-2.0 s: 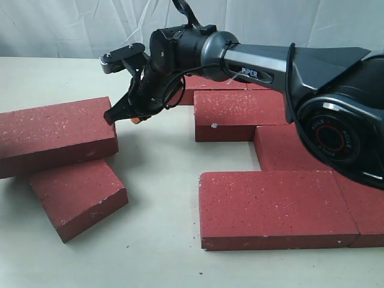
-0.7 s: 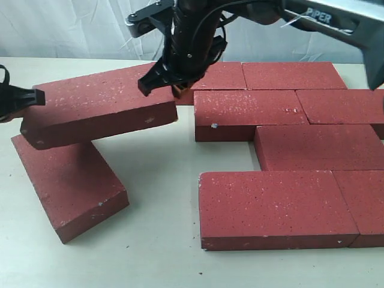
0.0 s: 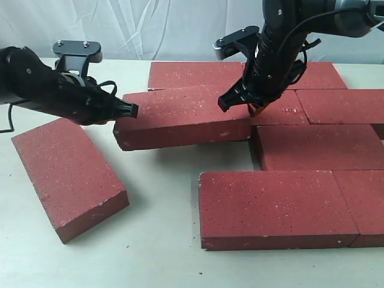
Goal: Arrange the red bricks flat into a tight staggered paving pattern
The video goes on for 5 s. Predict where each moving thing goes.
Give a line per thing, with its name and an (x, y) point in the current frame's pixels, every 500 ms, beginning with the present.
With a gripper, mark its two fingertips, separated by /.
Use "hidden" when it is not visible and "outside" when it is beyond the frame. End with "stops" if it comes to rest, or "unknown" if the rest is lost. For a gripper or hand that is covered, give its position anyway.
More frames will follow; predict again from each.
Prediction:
red brick: (183, 118) (179, 141) (178, 143) (178, 143) (175, 146) (173, 148) (173, 149) (172, 149) (168, 149) (167, 146) (163, 140)
red brick: (70, 178) (70, 178) (70, 178) (70, 178) (69, 179) (68, 179) (68, 179) (67, 179) (62, 178) (61, 171) (62, 148)
robot's left gripper: (121, 117)/(121, 117) (115, 134)/(116, 134) (108, 122)/(109, 122) (134, 89)/(134, 89) (132, 115)/(132, 115) (101, 97)/(102, 97) (82, 117)/(82, 117) (86, 136)/(86, 136) (64, 111)/(64, 111) (61, 165)/(62, 165) (69, 111)/(70, 111)
robot's right gripper: (248, 115)/(248, 115) (246, 139)/(246, 139) (254, 127)/(254, 127) (232, 101)/(232, 101) (225, 114)/(225, 114) (234, 96)/(234, 96) (251, 126)/(251, 126) (238, 143)/(238, 143) (231, 148)/(231, 148) (234, 148)/(234, 147) (231, 149)/(231, 148)

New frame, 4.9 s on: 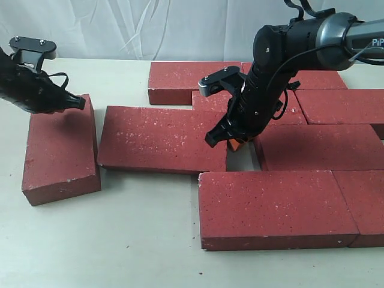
red brick: (163, 140) (162, 140) (162, 140) (162, 140) (162, 140) (161, 139) (161, 139) (164, 139) (140, 146) (118, 155) (119, 157)
red brick: (62, 148) (62, 148) (63, 145) (66, 130) (69, 121) (73, 112) stops
robot's left gripper: (68, 110)/(69, 110) (39, 170)/(39, 170) (51, 206)/(51, 206) (56, 168)/(56, 168) (65, 117)/(65, 117) (103, 133)/(104, 133) (101, 120)/(101, 120) (113, 120)/(114, 120) (82, 117)/(82, 117) (44, 139)/(44, 140) (30, 133)/(52, 141)
robot's right gripper: (231, 148)/(232, 148) (230, 149)/(230, 149) (230, 149)/(230, 149) (230, 148)/(230, 148) (236, 152)/(236, 152) (237, 152)/(237, 152) (235, 152)/(235, 152) (231, 150)/(231, 150) (214, 142)/(214, 142) (182, 158)/(182, 158) (184, 154)/(198, 147)

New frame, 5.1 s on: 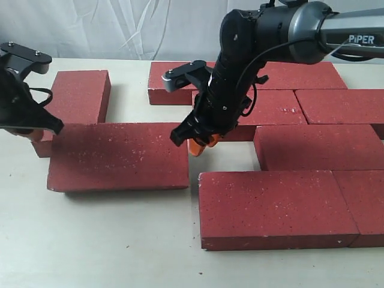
red brick: (120, 157) (120, 159) (120, 160) (120, 162) (120, 162) (120, 162) (125, 162) (133, 161) (135, 160) (136, 160) (154, 157)
red brick: (73, 112) (73, 112) (77, 107) (83, 100) stops
robot's left gripper: (26, 133)/(46, 141) (29, 125)/(30, 125) (58, 148)/(59, 148) (62, 131)/(62, 131) (53, 145)/(54, 145) (58, 151)/(58, 151) (64, 149)/(64, 149) (72, 147)/(73, 147) (77, 144)/(78, 144) (70, 151)/(70, 151) (95, 150)/(95, 150)
robot's right gripper: (189, 154)/(205, 145) (175, 121)/(175, 121) (142, 107)/(142, 107) (151, 127)/(151, 127) (166, 147)/(166, 147) (140, 180)/(140, 180) (143, 193)/(143, 193) (160, 191)/(160, 191) (158, 186)/(158, 186) (197, 124)/(197, 124) (238, 130)/(238, 130)

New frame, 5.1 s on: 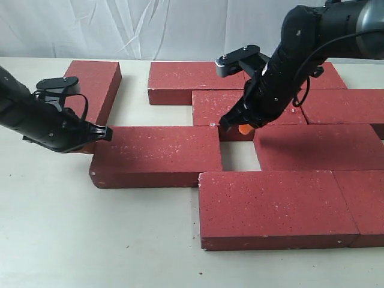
red brick: (157, 157) (177, 156) (190, 154) (200, 155) (198, 156) (193, 155) (194, 155) (198, 156) stops
robot's left gripper: (101, 151)/(101, 151) (118, 157)/(118, 157) (137, 151)/(137, 151) (146, 153)/(147, 153) (135, 161)/(137, 161) (123, 167)/(125, 167) (137, 163)/(137, 163) (142, 164)/(142, 164) (137, 164)/(137, 164) (126, 154)/(127, 154) (138, 157)/(139, 157)
robot's right gripper: (243, 131)/(243, 131) (285, 128)/(285, 128) (292, 127)/(292, 127) (290, 125)/(290, 124) (288, 124)/(288, 124) (285, 122)/(285, 122) (284, 121)/(284, 121) (283, 120)/(284, 120) (283, 120)/(283, 120) (282, 123)/(282, 123) (280, 126)/(280, 126)

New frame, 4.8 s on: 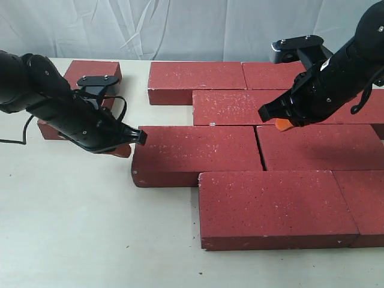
red brick: (83, 100) (83, 100) (83, 100) (83, 100) (83, 100) (83, 100) (83, 100) (86, 104) (88, 108) stops
robot's left gripper: (132, 157)/(132, 157) (140, 156)/(141, 156) (139, 155)/(139, 155) (137, 150)/(137, 150) (94, 122)/(94, 122) (9, 79)/(9, 79) (24, 97)/(24, 97) (55, 101)/(55, 101) (57, 97)/(57, 97) (32, 77)/(32, 77) (85, 83)/(85, 83)
robot's right gripper: (280, 126)/(281, 126) (281, 129)/(281, 129) (281, 129)/(281, 129) (281, 129)/(281, 129) (262, 122)/(262, 122) (157, 84)/(157, 84) (125, 102)/(126, 102) (104, 127)/(104, 127) (47, 167)/(47, 167) (109, 115)/(109, 115) (110, 131)/(110, 131)

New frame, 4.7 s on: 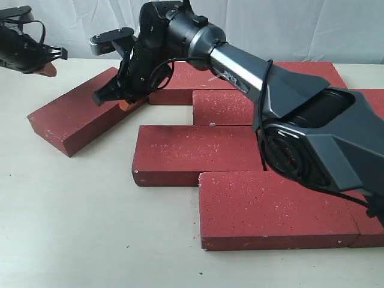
red brick: (89, 110) (89, 111) (89, 114) (91, 119) (91, 119) (89, 118) (83, 116) (79, 115) (88, 117) (90, 117) (91, 116)
robot's left gripper: (62, 75)/(62, 75) (86, 87)/(87, 87) (85, 90)/(85, 90) (37, 72)/(38, 72) (25, 117)/(25, 117) (33, 141)/(33, 141) (29, 125)/(30, 125) (29, 116)/(29, 116) (38, 124)/(38, 124) (38, 123)/(38, 123) (32, 98)/(32, 97)
robot's right gripper: (122, 108)/(122, 108) (99, 131)/(99, 131) (39, 156)/(39, 156) (111, 94)/(111, 93) (155, 94)/(155, 94) (151, 104)/(151, 104) (142, 117)/(142, 117) (139, 122)/(139, 122) (147, 120)/(147, 120) (155, 102)/(155, 102) (136, 81)/(136, 81)

